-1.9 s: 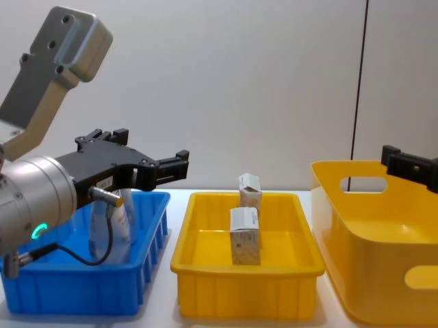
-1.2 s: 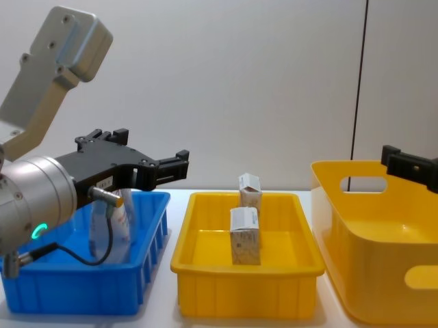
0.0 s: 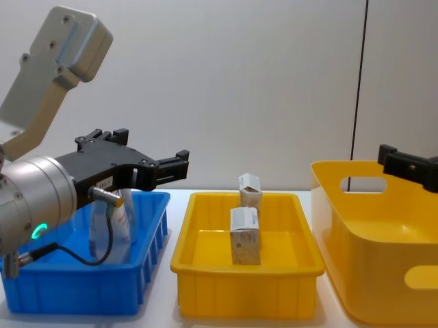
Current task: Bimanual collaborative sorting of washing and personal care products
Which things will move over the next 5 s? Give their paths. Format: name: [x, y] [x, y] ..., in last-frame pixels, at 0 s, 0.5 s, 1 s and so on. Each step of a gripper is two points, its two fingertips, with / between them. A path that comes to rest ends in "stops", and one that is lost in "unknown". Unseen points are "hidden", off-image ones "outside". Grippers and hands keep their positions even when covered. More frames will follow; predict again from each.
small white carton: [245, 236] [245, 236] [245, 236] [245, 236] [245, 236] [245, 236] [247, 238] [243, 226] [240, 182] [283, 145] [363, 129]
right gripper: [383, 154]/[437, 151] [346, 157]/[406, 152] [306, 161]/[368, 157] [264, 167]/[328, 166] [226, 184]/[288, 186] [212, 208]/[273, 208] [222, 223]/[266, 221] [224, 210]/[260, 208] [220, 164]/[256, 163] [262, 128]/[298, 126] [342, 114]/[376, 111]

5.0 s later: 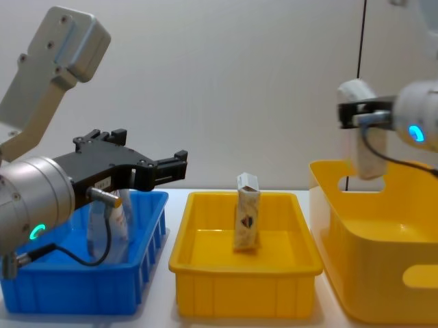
small white carton: [363, 129] [426, 129] [429, 249] [424, 278] [422, 278] stops
left gripper: [121, 134]/[182, 156] [121, 134]/[182, 156] [121, 134]/[182, 156] [121, 134]/[182, 156] [110, 132]/[172, 151] [97, 134]/[159, 150] [81, 147]/[143, 160] [68, 163]/[130, 173] [71, 184]/[127, 189] [87, 199]/[125, 202] [98, 196]/[124, 200]
right gripper: [342, 114]/[376, 111] [408, 114]/[437, 112] [416, 115]/[437, 113] stops

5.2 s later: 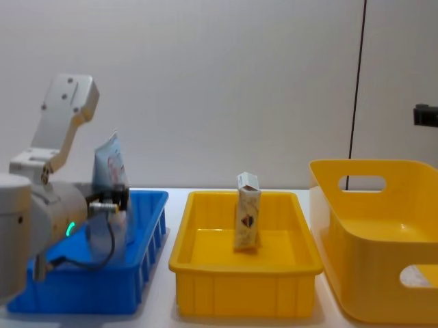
blue and white cleanser tube: [109, 204] [116, 134] [142, 64] [188, 47] [237, 49] [274, 54] [288, 57] [292, 58] stops
left gripper: [100, 191]/[124, 195] [105, 119]/[131, 122] [131, 50]/[155, 53] [179, 26]/[200, 26] [232, 26]/[250, 25] [272, 30]/[288, 29] [288, 32]/[303, 32] [291, 33]/[306, 32] stops
right gripper: [417, 114]/[437, 112] [417, 114]/[437, 112] [417, 114]/[437, 112] [417, 114]/[437, 112] [417, 114]/[437, 112] [407, 113]/[437, 106] [382, 110]/[434, 94] [353, 106]/[412, 84] [334, 99]/[390, 76] [312, 94]/[364, 73] [287, 90]/[332, 73]

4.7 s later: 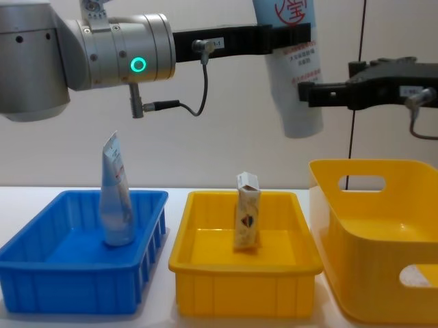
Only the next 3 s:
blue and white cleanser tube: [293, 58] [293, 58] [288, 59] [291, 58] [319, 56] [364, 77] [410, 114]
left gripper: [292, 33]/[307, 32] [292, 33]/[307, 32] [287, 32]/[313, 32] [280, 31]/[319, 32] stops
right gripper: [302, 92]/[352, 71] [277, 90]/[318, 74] [272, 88]/[295, 79] [275, 86]/[291, 80] [302, 84]/[319, 79] [344, 93]/[362, 88] [388, 108]/[408, 104]

